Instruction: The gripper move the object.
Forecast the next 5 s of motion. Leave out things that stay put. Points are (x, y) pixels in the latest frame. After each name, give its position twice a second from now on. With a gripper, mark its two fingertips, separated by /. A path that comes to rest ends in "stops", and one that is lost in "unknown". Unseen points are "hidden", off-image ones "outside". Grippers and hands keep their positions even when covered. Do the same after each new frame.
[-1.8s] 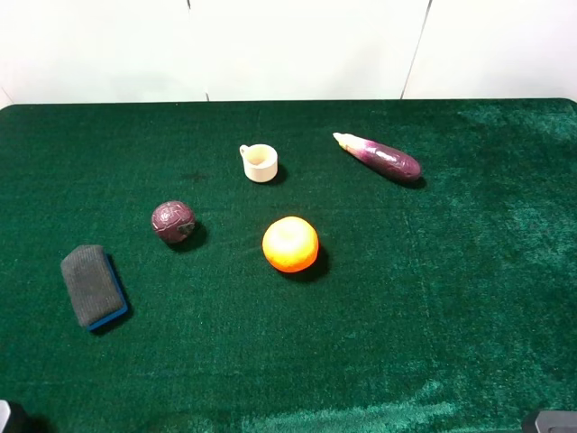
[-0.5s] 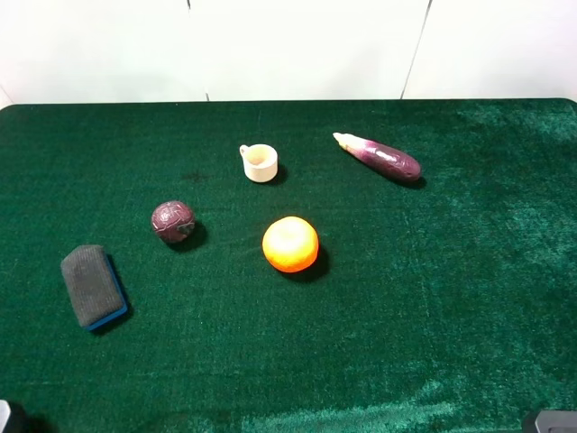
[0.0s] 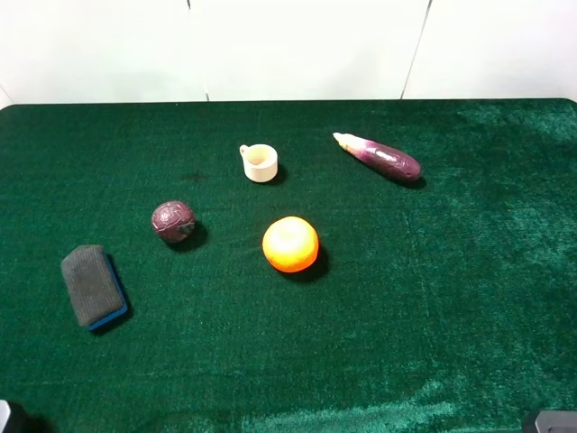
black robot gripper: outside outside outside outside outside (3, 282)/(62, 250) (21, 287)/(108, 255) (61, 298)/(139, 268) (75, 303)/(135, 277) (82, 300)/(123, 279) (76, 296)/(119, 275)

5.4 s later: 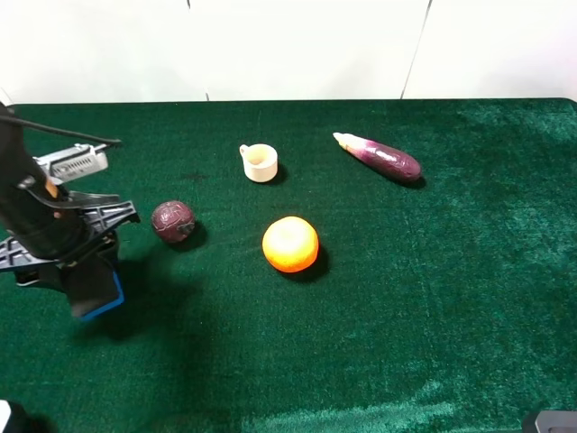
gray and blue eraser: (88, 275) (69, 234) (54, 196) (77, 167) (165, 146) (281, 133) (341, 165) (360, 207) (366, 241) (364, 258) (360, 270)
black robot gripper: (66, 291)/(114, 269) (41, 246)/(101, 235) (22, 204)/(92, 202) (44, 176)/(115, 176) (140, 150)/(197, 155) (257, 134)/(308, 144) (316, 166)/(368, 177) (336, 205)/(386, 220) (343, 237)/(388, 254) (342, 254)/(385, 270) (339, 264)/(380, 281)

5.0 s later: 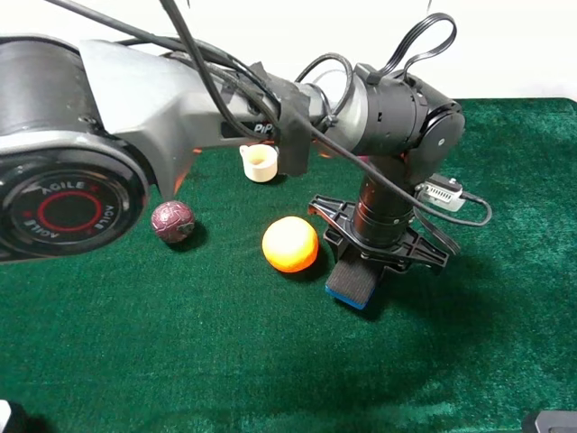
black robot gripper: (339, 265)/(380, 282) (335, 263)/(386, 284) (346, 241)/(417, 270) (366, 215)/(446, 248) (305, 190)/(386, 225) (241, 166)/(322, 202) (176, 142)/(258, 179) (0, 204)/(119, 217) (0, 220)/(16, 227) outside outside

